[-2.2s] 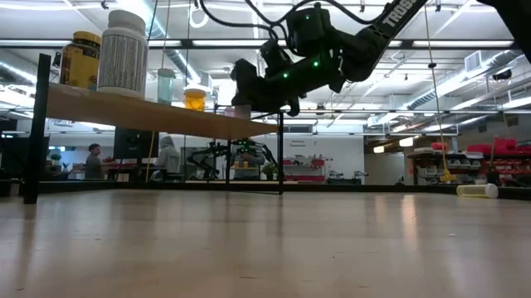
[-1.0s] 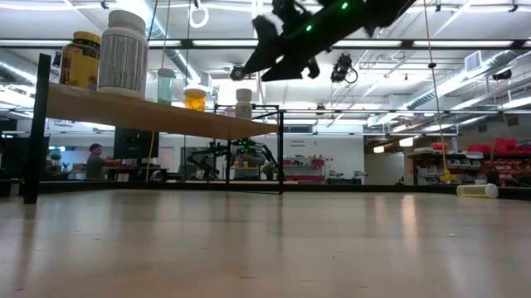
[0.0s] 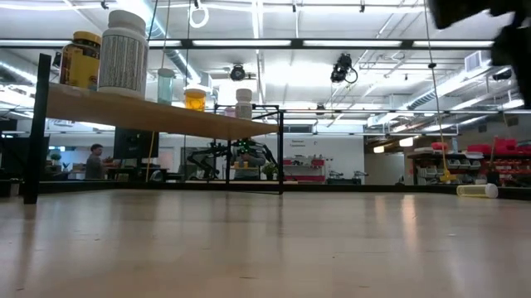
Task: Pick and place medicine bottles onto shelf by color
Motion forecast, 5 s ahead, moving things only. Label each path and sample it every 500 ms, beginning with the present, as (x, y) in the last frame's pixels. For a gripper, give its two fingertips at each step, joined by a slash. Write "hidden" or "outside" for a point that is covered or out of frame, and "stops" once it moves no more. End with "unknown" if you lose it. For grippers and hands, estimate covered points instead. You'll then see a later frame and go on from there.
orange pill bottle with white cap: hidden hidden hidden hidden hidden hidden hidden hidden (486, 113) (324, 74) (250, 79)
robot's right gripper: outside outside outside outside outside outside outside outside (499, 82)/(494, 107) (331, 53)/(335, 74) (241, 55)/(252, 67)

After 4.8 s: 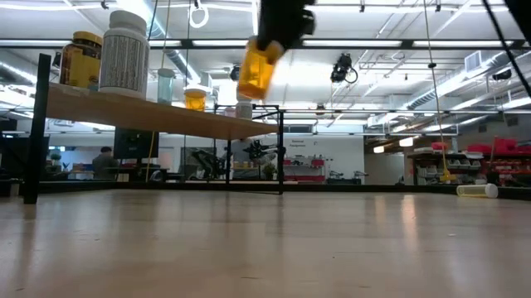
orange pill bottle with white cap: (258, 69) (237, 95) (235, 93) (224, 79) (215, 74) (209, 86) (205, 86) (218, 87) (242, 85) (248, 148) (247, 175)
robot's right gripper: (263, 52)/(272, 65) (238, 79)/(248, 88) (236, 81)/(241, 86) (226, 72)/(232, 75) (218, 67)/(223, 70) (212, 80)/(217, 82) (209, 78)/(215, 81) (221, 83)/(225, 86) (249, 59)/(248, 69) (262, 157)/(262, 161) (249, 152)/(249, 159)

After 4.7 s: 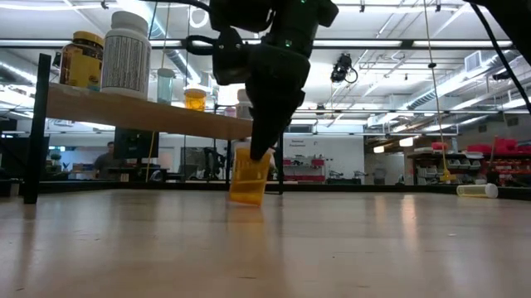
orange pill bottle with white cap: (251, 174) (245, 176) (240, 177) (240, 177) (240, 177) (240, 177) (240, 177) (240, 177) (239, 176) (237, 174) (219, 181)
robot's left gripper: outside outside outside (220, 24)/(222, 11) (250, 65)/(260, 49) (249, 118)/(267, 110) (232, 144)/(248, 145) (228, 144)/(250, 146) (226, 144)/(249, 146) (224, 157)/(248, 161) (222, 160)/(245, 164)
robot's right gripper: (256, 157)/(257, 162) (250, 151)/(250, 157) (326, 69)/(324, 81) (398, 103)/(391, 115) (423, 138)/(399, 145) (406, 160)/(393, 150) (396, 149)/(385, 143) (398, 147)/(387, 145) (398, 147)/(387, 145) stops

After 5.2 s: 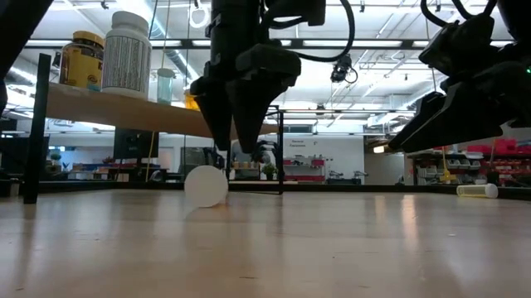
orange pill bottle with white cap: (207, 186) (216, 187) (217, 187) (217, 187) (217, 187) (217, 187) (216, 187) (214, 186) (250, 187) (298, 187) (318, 186)
robot's left gripper: (222, 160)/(245, 164) (216, 173)/(217, 198) (226, 169)/(259, 187) (222, 157)/(185, 181) (237, 177)/(186, 197) (245, 176)/(190, 199) (243, 196)/(190, 217) (234, 197)/(194, 215) (247, 178)/(211, 199) (269, 129)/(256, 144) (254, 128)/(251, 149)
robot's right gripper: (401, 150)/(389, 148) (401, 150)/(389, 148) (401, 149)/(389, 149) (402, 150)/(390, 150) (404, 151)/(391, 151) (404, 151)/(391, 151) (405, 152)/(392, 152) (405, 153)/(392, 153) (405, 153)/(392, 153) (406, 154)/(393, 153) (376, 173)/(377, 165)

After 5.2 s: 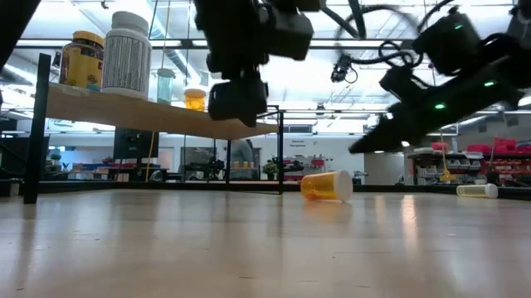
orange pill bottle with white cap: (326, 186) (314, 187) (300, 187) (288, 187) (282, 187) (248, 188) (226, 188) (228, 188) (223, 188) stops
robot's left gripper: (249, 115)/(249, 135) (240, 109)/(242, 126) (233, 124)/(236, 141) (231, 130)/(232, 147) (230, 121)/(238, 141) (227, 118)/(237, 138) (192, 135)/(219, 151) (199, 129)/(242, 135) (242, 125)/(249, 156) (245, 143)/(206, 166) (244, 153)/(192, 170)
robot's right gripper: (350, 154)/(357, 151) (335, 199)/(342, 194) (315, 202)/(321, 198) (305, 191)/(310, 190) (295, 206)/(292, 202) (277, 196)/(270, 195) (306, 210)/(293, 208) (329, 210)/(312, 208) (344, 215)/(326, 216) (365, 217)/(343, 220) (368, 207)/(350, 217)

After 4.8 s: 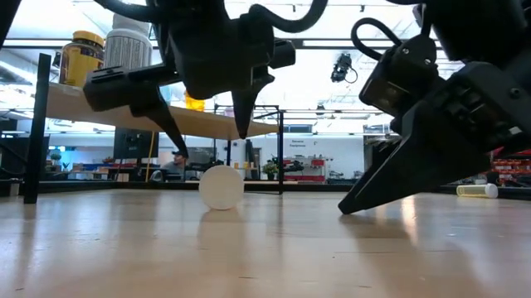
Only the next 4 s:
orange pill bottle with white cap: (222, 188) (222, 188) (220, 187) (218, 186) (216, 185) (231, 134) (246, 83) (250, 48) (239, 38)
robot's left gripper: (240, 148)/(188, 165) (240, 177)/(187, 190) (238, 202)/(183, 215) (228, 205)/(190, 215) (235, 199)/(199, 212) (264, 155)/(240, 174) (265, 114)/(254, 129) (253, 34)/(258, 38) (236, 46)/(249, 47)
robot's right gripper: (370, 211)/(350, 217) (368, 204)/(352, 215) (371, 202)/(355, 213) (373, 202)/(357, 212) (373, 203)/(357, 212) (374, 205)/(358, 213) (383, 208)/(364, 215) stops

